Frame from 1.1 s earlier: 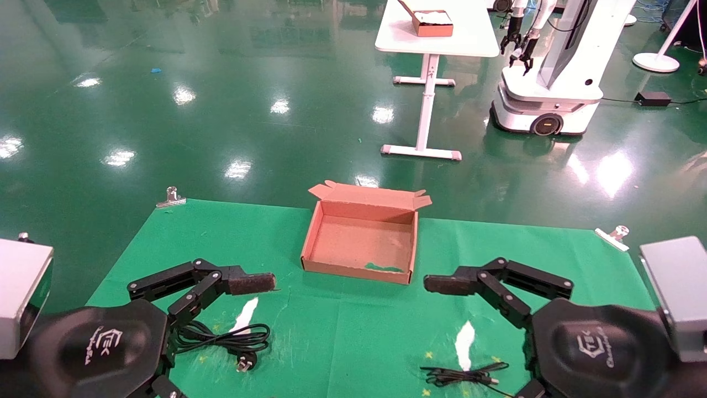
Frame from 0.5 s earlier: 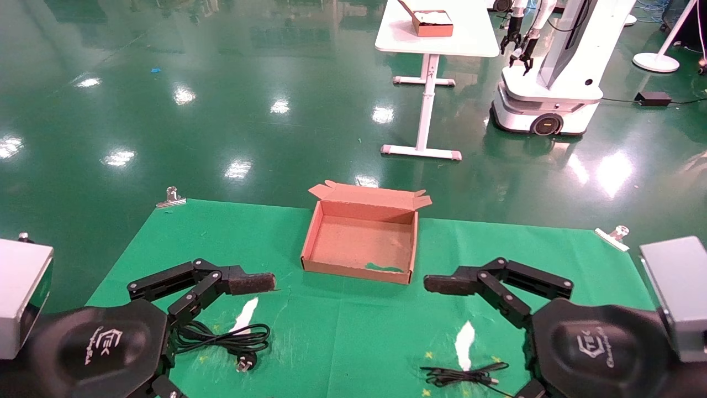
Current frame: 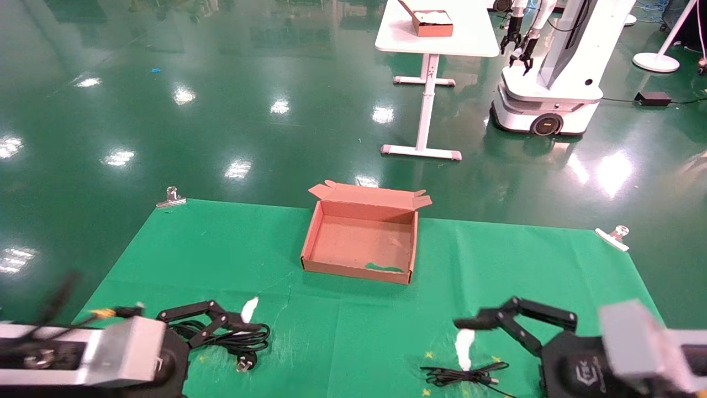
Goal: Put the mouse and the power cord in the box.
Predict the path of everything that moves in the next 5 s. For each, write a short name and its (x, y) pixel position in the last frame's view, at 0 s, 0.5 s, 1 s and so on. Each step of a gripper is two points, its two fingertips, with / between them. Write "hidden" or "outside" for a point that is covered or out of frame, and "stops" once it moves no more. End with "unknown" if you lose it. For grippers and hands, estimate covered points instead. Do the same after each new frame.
black wired mouse: (559, 380) (559, 380) (559, 380) (559, 380) (559, 380) (559, 380) (556, 376) (507, 325) (396, 211) (364, 234) (365, 245)
bundled black power cord: (222, 342) (222, 342) (222, 342) (222, 342) (222, 342) (222, 342) (225, 340) (232, 277) (242, 133) (216, 155) (249, 185)
robot's left gripper: outside/(259, 335) (216, 363)/(226, 316) (202, 353)/(212, 310) (196, 359)/(208, 315) (196, 358)/(208, 318) (202, 352)/(209, 324) (206, 342)/(208, 332) (232, 281)/(231, 276) (246, 150)/(244, 147) (214, 163)/(212, 160) (241, 196)/(239, 193)
robot's right gripper: (465, 394)/(467, 320) (502, 379)/(496, 328) (480, 372)/(470, 325) (476, 381)/(466, 334) (474, 378)/(465, 336) (469, 370)/(463, 345) (465, 358)/(463, 350) (468, 260)/(468, 258) (396, 169)/(396, 166) (378, 213)/(379, 211) (389, 209)/(390, 206)

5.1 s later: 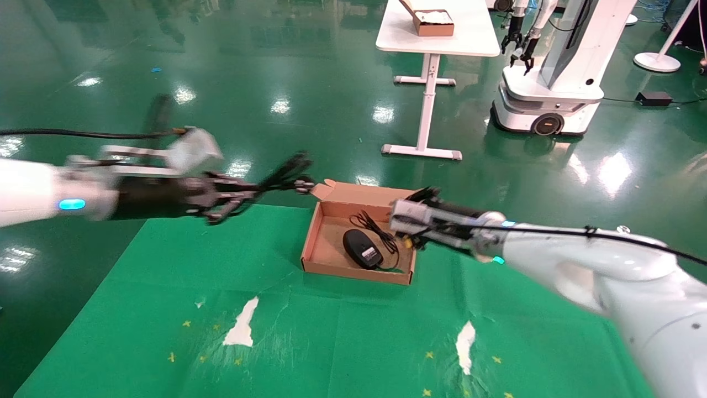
bundled black power cord: (258, 189) (358, 219) (360, 234) (361, 250) (362, 259) stops
robot's left gripper: (262, 198)/(260, 195) (341, 221)/(341, 217) (355, 228)/(355, 224) (364, 217)/(364, 211) (372, 258)/(368, 241) (370, 290)/(357, 254) (341, 316)/(325, 260) (284, 373)/(278, 285) outside/(261, 301) (264, 397)/(264, 298) (265, 396)/(265, 297)
robot's right gripper: (401, 199)/(402, 195) (480, 139)/(486, 120) (536, 142)/(552, 97) (535, 144)/(556, 84) (508, 167)/(530, 105) (476, 208)/(498, 144) (451, 263)/(469, 194) (434, 343)/(444, 257) (431, 394)/(435, 294) (431, 384)/(436, 287) (431, 381)/(437, 286)

